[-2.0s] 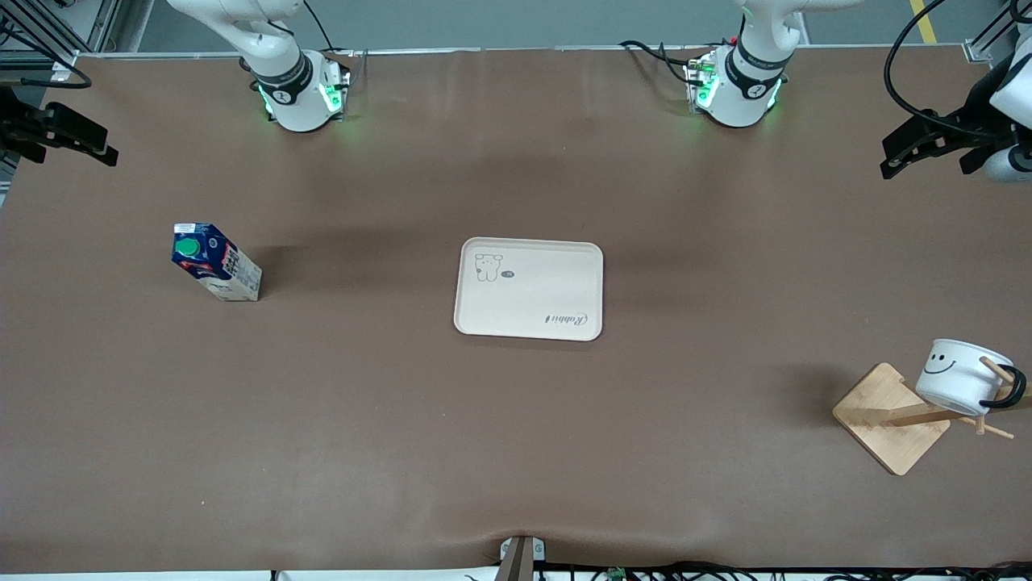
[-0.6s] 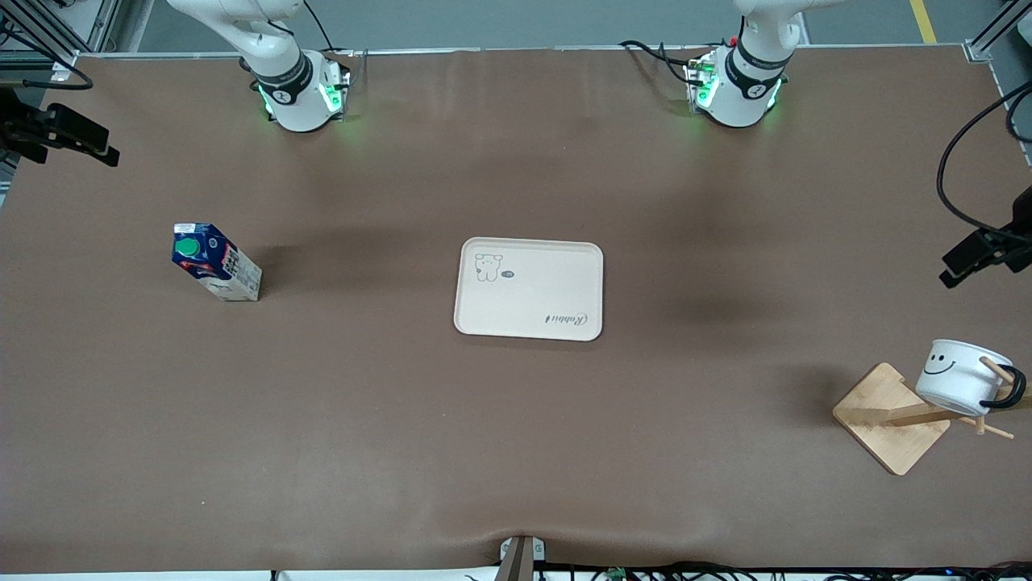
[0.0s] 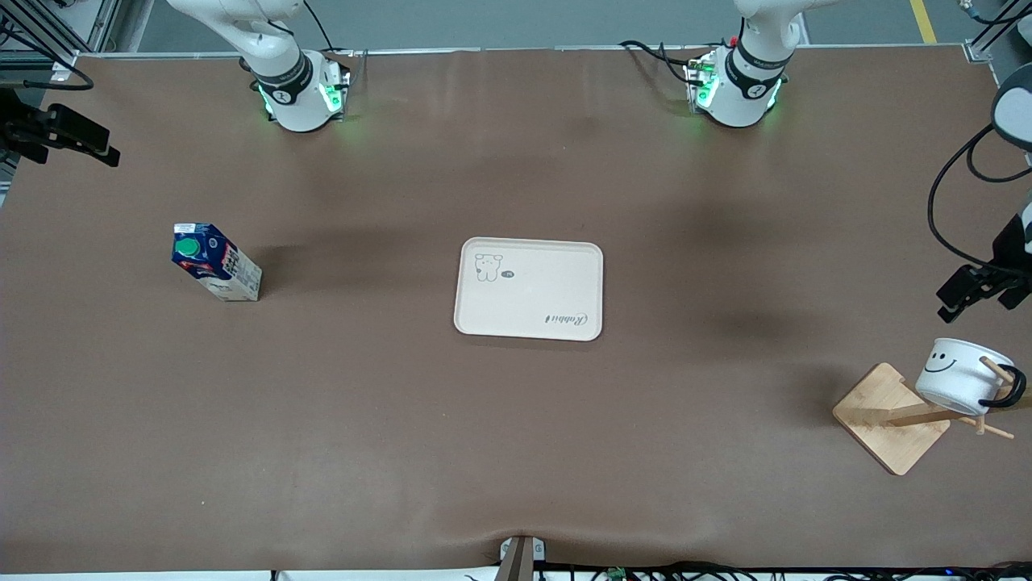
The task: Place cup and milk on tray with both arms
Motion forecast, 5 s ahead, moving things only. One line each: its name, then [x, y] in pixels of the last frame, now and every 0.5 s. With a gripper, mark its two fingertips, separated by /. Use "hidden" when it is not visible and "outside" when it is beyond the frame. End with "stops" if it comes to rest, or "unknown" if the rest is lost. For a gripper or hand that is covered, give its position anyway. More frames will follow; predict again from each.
white smiley mug: [966, 376] [966, 377] [965, 379] [961, 380] [923, 370] [820, 338] [716, 307] [630, 280] [587, 268] stops
robot's left gripper: [948, 318]/[1004, 305] [931, 352]/[973, 342] [931, 365]/[953, 361] [921, 371]/[926, 370] [908, 357]/[914, 358] [839, 319]/[844, 320] [694, 282]/[698, 283] [606, 257]/[611, 257] [567, 248]/[571, 249] [563, 246]/[567, 246] [559, 249]/[576, 250]
robot's right gripper: [50, 157]/[116, 160] [50, 157]/[116, 160] [50, 157]/[116, 160] [49, 157]/[115, 160] [46, 157]/[112, 161] [45, 158]/[111, 161] [44, 161]/[110, 165] [47, 166]/[112, 169] [64, 182]/[127, 185] [99, 208]/[161, 210] [129, 236]/[185, 238]

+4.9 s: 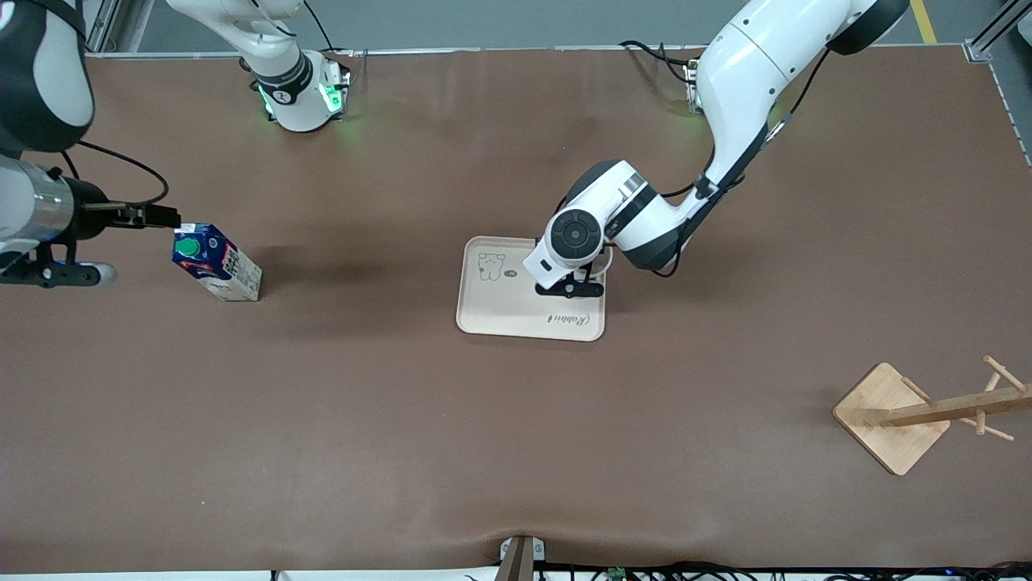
blue and white milk carton: [216, 261] [216, 261] [216, 261] [217, 261] [216, 242] [268, 223] [309, 228] [306, 231] [307, 231] [314, 230] [339, 232]
robot's left gripper: [563, 248]/[571, 248] [546, 256]/[585, 256] [553, 267]/[599, 266] [602, 265]/[649, 261] [604, 245]/[648, 243] [593, 253]/[631, 250] [576, 269]/[615, 266] [567, 283]/[607, 278] [562, 284]/[603, 277] [580, 297]/[626, 287] [688, 322]/[740, 305]
robot's right gripper: [120, 221]/[177, 223] [135, 245]/[185, 251] [164, 242]/[210, 247] [176, 245]/[219, 249] [179, 226]/[212, 228] [230, 206]/[263, 205] [279, 214]/[312, 216] [276, 215]/[309, 217] [277, 215]/[309, 217] [284, 214]/[317, 216] [296, 213]/[329, 214]

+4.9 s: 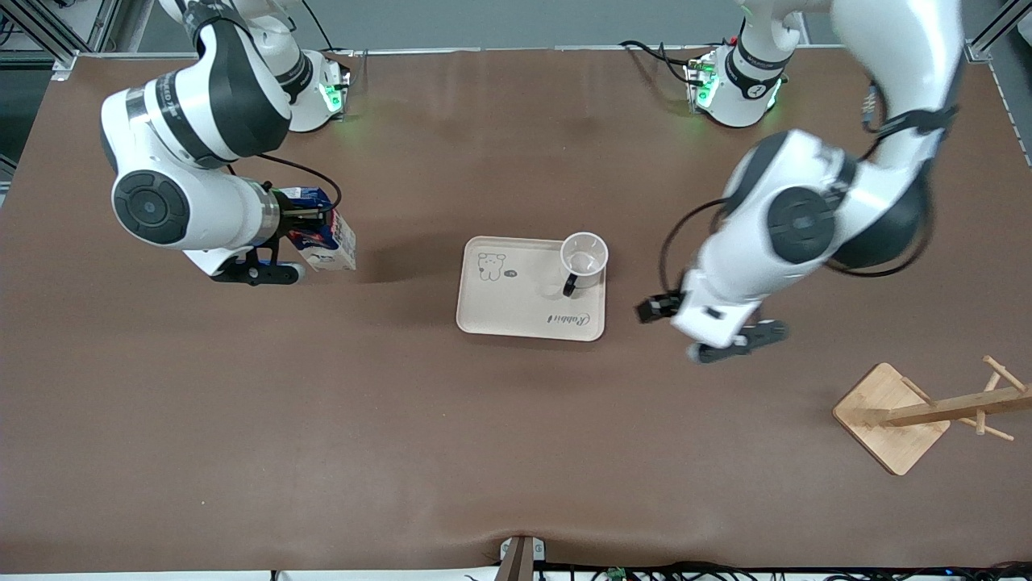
blue and white milk carton: [319, 229] [388, 238] [456, 248] [489, 256] stops
robot's left gripper: [651, 317]/[701, 301] [771, 327]/[826, 309] [840, 299]/[901, 284] [863, 253]/[931, 240] [852, 212]/[920, 203] [858, 199]/[927, 192] [858, 200]/[928, 193] [860, 198]/[930, 191] stops
robot's right gripper: [290, 214]/[322, 215] [336, 208]/[368, 211] [441, 230]/[471, 233] [472, 242]/[501, 245] [467, 239]/[514, 243] [414, 217]/[467, 225] [306, 235]/[362, 243] [178, 202]/[243, 209] [84, 169]/[148, 176] [41, 168]/[112, 166] [50, 166]/[117, 168]

